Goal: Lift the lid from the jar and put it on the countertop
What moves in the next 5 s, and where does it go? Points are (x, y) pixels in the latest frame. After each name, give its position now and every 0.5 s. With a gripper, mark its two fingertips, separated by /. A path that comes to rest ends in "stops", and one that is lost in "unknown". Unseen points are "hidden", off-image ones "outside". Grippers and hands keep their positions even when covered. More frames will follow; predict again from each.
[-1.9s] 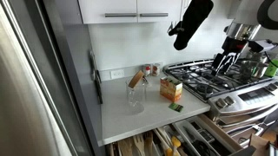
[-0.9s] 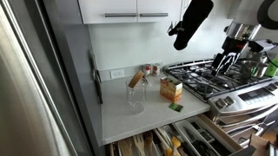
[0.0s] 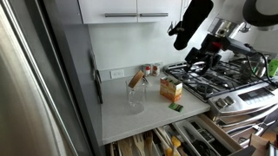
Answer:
round wooden lid: (136, 79) (136, 79) (136, 79) (136, 79) (136, 79) (136, 79) (136, 79) (137, 80) (134, 72) (136, 59) (150, 58)
gripper: (201, 74)/(186, 72) (182, 70)/(168, 66) (183, 69)/(168, 65) (174, 75)/(159, 68) (157, 76)/(143, 67) (149, 77)/(135, 68) (145, 78)/(134, 71) (142, 76)/(136, 73) (140, 71)/(135, 67) (141, 54)/(137, 50) (157, 52)/(153, 47)

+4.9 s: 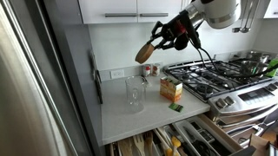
round wooden lid: (145, 53) (164, 70) (168, 80) (169, 90) (164, 97) (160, 100) (157, 102) (156, 103) (159, 105) stops
gripper: (152, 50)/(147, 45) (172, 65)/(168, 61) (176, 84)/(173, 81) (176, 85)/(172, 82) (170, 94)/(166, 90) (166, 99)/(163, 95) (163, 101)/(159, 97) (161, 101)/(157, 97) (169, 101)/(160, 96) (170, 101)/(160, 98) (175, 87)/(164, 86)

